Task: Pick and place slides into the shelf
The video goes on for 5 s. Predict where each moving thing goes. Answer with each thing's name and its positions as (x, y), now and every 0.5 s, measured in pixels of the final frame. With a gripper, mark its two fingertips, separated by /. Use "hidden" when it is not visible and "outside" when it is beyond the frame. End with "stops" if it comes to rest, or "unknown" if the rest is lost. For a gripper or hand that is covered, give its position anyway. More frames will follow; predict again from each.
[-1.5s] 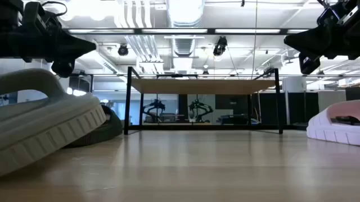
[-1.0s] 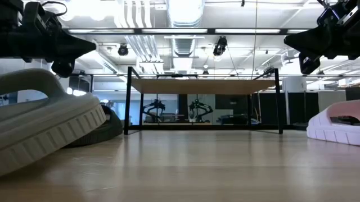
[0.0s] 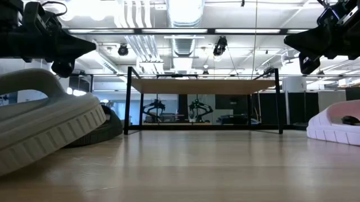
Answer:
robot's right gripper: (285, 42)/(284, 42) (285, 42)/(284, 42) (285, 42)/(284, 42) (285, 42)/(284, 42) (285, 37)/(285, 38) (287, 10)/(287, 10) outside outside outside (262, 28)/(262, 28) (275, 42)/(279, 43)

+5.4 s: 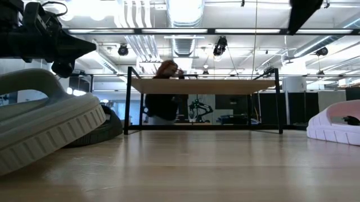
pink slide sandal: (339, 124) (339, 124) (339, 124) (339, 124) (337, 122) (325, 110) (296, 95) (238, 62) (199, 30) (212, 58) (216, 47)
robot's right gripper: (292, 32)/(293, 35) (346, 38)/(338, 38) outside/(358, 69) outside/(356, 94) (359, 121)/(349, 110) (334, 118)/(333, 118) (270, 97)/(270, 97) (221, 75)/(221, 75) (194, 28)/(194, 28) (213, 66)/(213, 66) (218, 72)/(218, 71)

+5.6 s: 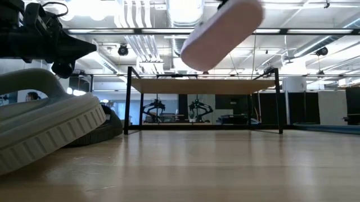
pink slide sandal: (222, 34) (240, 69) (247, 96) (249, 118) (255, 124) stops
robot's right gripper: (210, 46)/(210, 46) (237, 75)/(237, 75) (246, 111)/(246, 111) (251, 115)/(254, 110) (286, 83)/(283, 83) outside outside outside outside outside outside

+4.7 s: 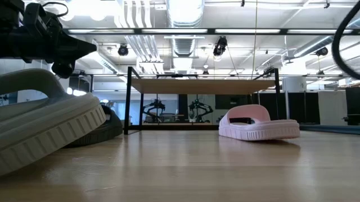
pink slide sandal: (256, 125) (256, 125) (256, 125) (253, 126) (237, 126) stops
pink slide sandal: hidden hidden (335, 112) (310, 113) (293, 116) (295, 122) (289, 124) (296, 125) stops
robot's right gripper: outside outside (320, 106)/(319, 106) (276, 107)/(276, 107) (262, 111)/(262, 111) (264, 119)/(263, 114) (262, 113)/(259, 107) (275, 99)/(273, 96) (314, 93)/(317, 93) (319, 114)/(320, 114) (295, 114)/(296, 113)

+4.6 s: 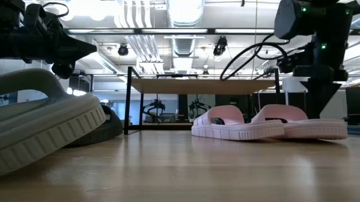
robot's left gripper: (95, 53)/(95, 53) (95, 53)/(95, 53) (95, 53)/(95, 53) (95, 53)/(95, 53) (95, 53)/(95, 53) (95, 30)/(95, 30) (87, 4)/(87, 4) (118, 0)/(118, 0) (124, 1)/(124, 1) (114, 14)/(114, 14) (138, 44)/(138, 44)
robot's right gripper: (314, 115)/(314, 115) (295, 112)/(295, 112) (268, 81)/(269, 82) (222, 85)/(223, 85) (235, 67)/(235, 68) (245, 70)/(246, 70) (235, 64)/(236, 64) (235, 63)/(236, 64) (238, 66)/(239, 67) (240, 67)/(241, 68) (238, 56)/(238, 57)

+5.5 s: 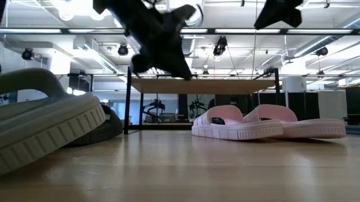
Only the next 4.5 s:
pink slide sandal: (235, 126) (235, 126) (235, 126) (239, 126) (243, 126) (245, 126) (244, 126) (241, 125) stops
pink slide sandal: (291, 125) (291, 125) (291, 125) (294, 125) (297, 125) (299, 125) (297, 125) (292, 124) (288, 124) (288, 124)
robot's left gripper: (190, 80)/(190, 80) (197, 119)/(197, 119) (198, 127)/(198, 127) (209, 128)/(209, 128) (201, 116)/(201, 116) (197, 118)/(197, 118) (187, 122)/(187, 122) stops
robot's right gripper: (257, 29)/(257, 29) (268, 30)/(268, 31) (268, 33)/(269, 33) (267, 35)/(268, 35) (326, 54)/(327, 54) (355, 96)/(356, 96) (355, 118)/(355, 118) (337, 125)/(337, 126) (314, 121)/(315, 121) (305, 117)/(306, 118)

